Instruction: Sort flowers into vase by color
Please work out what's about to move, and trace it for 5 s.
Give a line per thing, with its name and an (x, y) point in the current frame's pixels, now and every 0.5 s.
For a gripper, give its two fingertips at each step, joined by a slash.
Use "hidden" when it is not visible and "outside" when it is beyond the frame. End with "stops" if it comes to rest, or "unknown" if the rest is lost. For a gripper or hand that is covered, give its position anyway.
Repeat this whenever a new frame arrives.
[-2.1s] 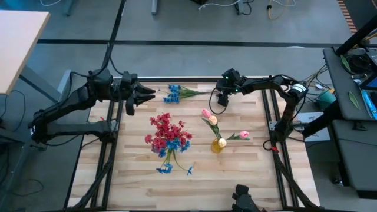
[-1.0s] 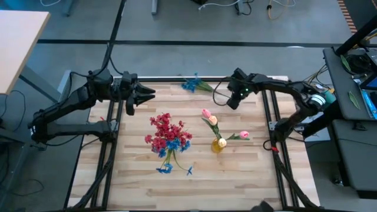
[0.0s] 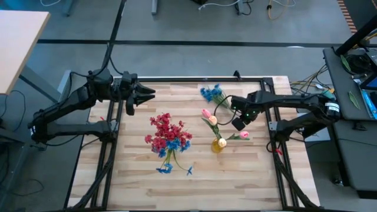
blue flower bunch: (217, 97) (217, 98) (217, 98) (217, 98) (217, 97) (218, 92) (219, 73) (216, 57) (220, 68) (234, 108) (244, 157)
robot's left gripper: (155, 92)/(155, 96) (155, 92)/(155, 96) (156, 92)/(155, 96) (156, 92)/(155, 96) (156, 92)/(155, 96) (156, 92)/(156, 96) (156, 90)/(155, 94) (155, 89)/(155, 92) (154, 94)/(155, 98) (152, 112)/(153, 117) (148, 136)/(148, 141)
robot's right gripper: (245, 121)/(245, 121) (238, 120)/(242, 116) (232, 113)/(238, 108) (226, 108)/(232, 103) (221, 110)/(227, 105) (224, 105)/(225, 105) (225, 86)/(225, 86) (223, 73)/(223, 73) (222, 85)/(222, 84) (227, 117)/(227, 117) (237, 158)/(237, 157)

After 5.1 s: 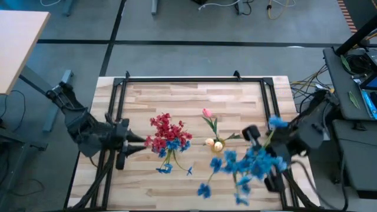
blue flower bunch: (246, 167) (244, 197) (224, 192) (205, 184) (190, 171) (186, 162) (184, 162) (184, 162) (180, 158) (175, 149) (173, 144)
robot's left gripper: (147, 141)/(147, 147) (154, 160)/(154, 165) (159, 178)/(159, 184) (153, 191)/(151, 195) (160, 156)/(160, 161) (164, 136)/(167, 150) (168, 137)/(171, 151) (171, 137)/(175, 150) (173, 139)/(176, 151) stops
robot's right gripper: (236, 167)/(236, 167) (232, 194)/(231, 194) (216, 195)/(216, 195) (196, 183)/(196, 183) (184, 168)/(184, 168) (182, 161)/(182, 161) (183, 159)/(183, 159) (182, 159)/(182, 159) (179, 157)/(179, 157) (175, 150)/(175, 150) (172, 145)/(172, 145)

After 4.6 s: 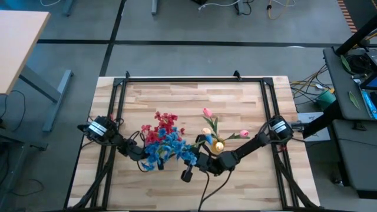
blue flower bunch: (174, 147) (173, 144) (171, 141) (167, 140) (163, 140) (161, 140) (160, 140) (162, 141) (166, 141) (170, 143) (170, 142)
robot's right gripper: (174, 149)/(175, 148) (172, 145)/(172, 145) (171, 143)/(171, 142) (169, 143)/(169, 143) (169, 143)/(169, 143) (169, 144)/(169, 144) (169, 144)/(169, 144) (169, 144)/(169, 144) (172, 142)/(172, 142) (174, 142)/(175, 142) (175, 143)/(176, 142)

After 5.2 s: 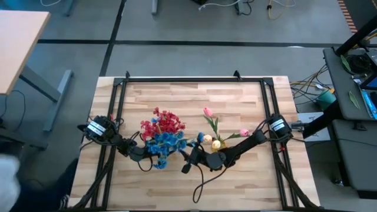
robot's left gripper: (173, 141)/(175, 150) (173, 140)/(175, 150) (171, 139)/(174, 150) (163, 141)/(164, 152) (158, 156)/(156, 166) (156, 180)/(156, 182) (137, 185)/(137, 185) (137, 166)/(137, 166) (138, 149)/(138, 149) (140, 135)/(140, 135) (142, 128)/(142, 128)
robot's right gripper: (176, 145)/(178, 141) (176, 150)/(179, 143) (177, 154)/(181, 147) (179, 167)/(181, 159) (193, 181)/(195, 173) (216, 179)/(216, 169) (225, 175)/(225, 166) (231, 151)/(232, 144) (234, 135)/(234, 132) (249, 123)/(249, 121) (266, 112)/(266, 110)

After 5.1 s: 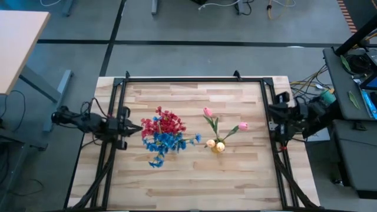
robot's left gripper: (143, 129)/(143, 129) (147, 138)/(147, 138) (150, 133)/(150, 133) (151, 134)/(151, 134) stops
robot's right gripper: (264, 111)/(264, 109) (250, 120)/(250, 118) (245, 122)/(245, 120) (245, 121)/(245, 120) (245, 121)/(246, 120) (242, 108)/(243, 107) (238, 114)/(239, 113) (237, 123)/(237, 121) stops

